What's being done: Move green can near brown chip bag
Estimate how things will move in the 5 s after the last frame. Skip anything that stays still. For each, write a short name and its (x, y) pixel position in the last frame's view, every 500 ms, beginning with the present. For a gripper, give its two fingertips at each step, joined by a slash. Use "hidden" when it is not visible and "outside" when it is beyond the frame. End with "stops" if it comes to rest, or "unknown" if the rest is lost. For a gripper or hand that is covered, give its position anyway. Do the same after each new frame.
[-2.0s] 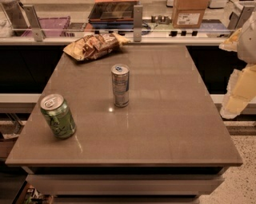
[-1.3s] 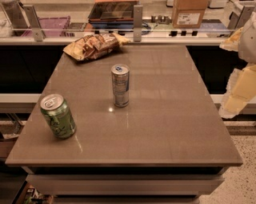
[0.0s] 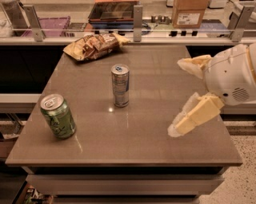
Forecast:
robot gripper: (171, 133)/(179, 62) (149, 138)/(158, 67) (138, 141)/(146, 69) (134, 142)/(141, 69) (134, 141)/(142, 68) (116, 146)/(126, 76) (100, 150)/(112, 82) (84, 151)/(101, 83) (70, 150)/(90, 85) (59, 149)/(80, 87) (50, 147)/(73, 86)

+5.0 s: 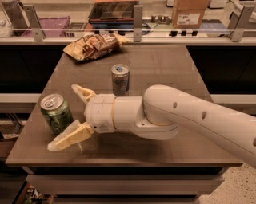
green soda can: (58, 116) (58, 116) (57, 117) (54, 118) (53, 117) (54, 111) (60, 97) (65, 78) (70, 57) (81, 43) (86, 40)
robot gripper: (50, 147)/(73, 86) (45, 140)/(65, 91) (43, 132)/(59, 96) (43, 127)/(54, 100) (42, 125)/(53, 98) (43, 119)/(55, 92) (48, 103)/(60, 78) (54, 83)/(66, 59) (59, 61)/(71, 39) (71, 45)/(84, 25) (77, 41)/(90, 23)

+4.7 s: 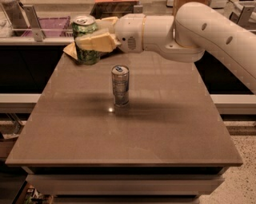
green soda can: (86, 40) (86, 40) (92, 40) (105, 38) (113, 35) (117, 33) (117, 33) (116, 35) (116, 39) (116, 44) (115, 49)
robot gripper: (77, 41)/(90, 23) (76, 41)/(90, 23) (82, 41)/(96, 24) (96, 39)/(110, 23) (104, 35)/(118, 21) (109, 33)/(122, 19) (109, 31)/(122, 19) (109, 35)/(120, 23) (109, 39)/(120, 28) (109, 44)/(120, 32) (107, 48)/(118, 37)

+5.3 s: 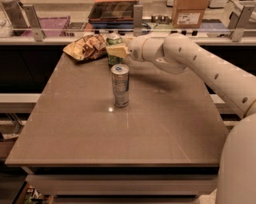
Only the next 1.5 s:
robot gripper: (107, 49)/(118, 39) (107, 49)/(118, 39) (107, 49)/(118, 39) (103, 53)/(120, 38)

